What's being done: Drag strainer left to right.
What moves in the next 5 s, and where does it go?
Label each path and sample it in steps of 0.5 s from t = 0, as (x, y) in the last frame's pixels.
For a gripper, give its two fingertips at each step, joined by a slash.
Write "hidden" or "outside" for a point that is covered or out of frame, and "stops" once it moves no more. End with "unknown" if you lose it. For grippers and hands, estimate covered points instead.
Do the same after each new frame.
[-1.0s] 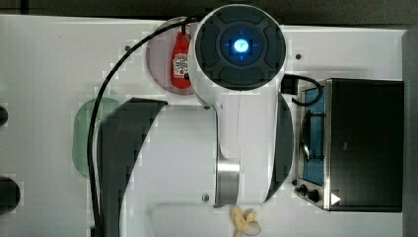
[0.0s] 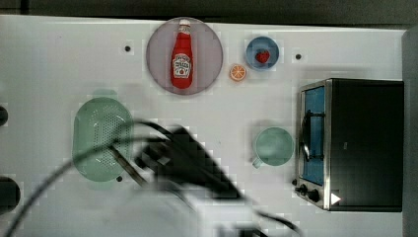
green oval strainer: (103, 139) (103, 139) (103, 139) (103, 139) (103, 139) (103, 139) (109, 138) (125, 141) (147, 141) (184, 139) (214, 142)
gripper: (207, 196)/(171, 153) (108, 171)/(87, 142) (83, 174)/(73, 142) (92, 152)/(89, 124) (111, 158)/(110, 132) (118, 147)/(117, 121) (130, 148)/(131, 122) (147, 152)/(149, 127) (168, 149)/(170, 123) (202, 148)/(204, 122) (231, 156)/(233, 129)

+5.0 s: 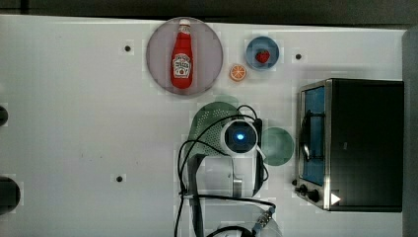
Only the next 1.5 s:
green oval strainer: (217, 143) (229, 144) stops
gripper: (232, 156)/(235, 130) (243, 155)/(245, 129) (240, 160)/(237, 133) (241, 151)/(230, 117)

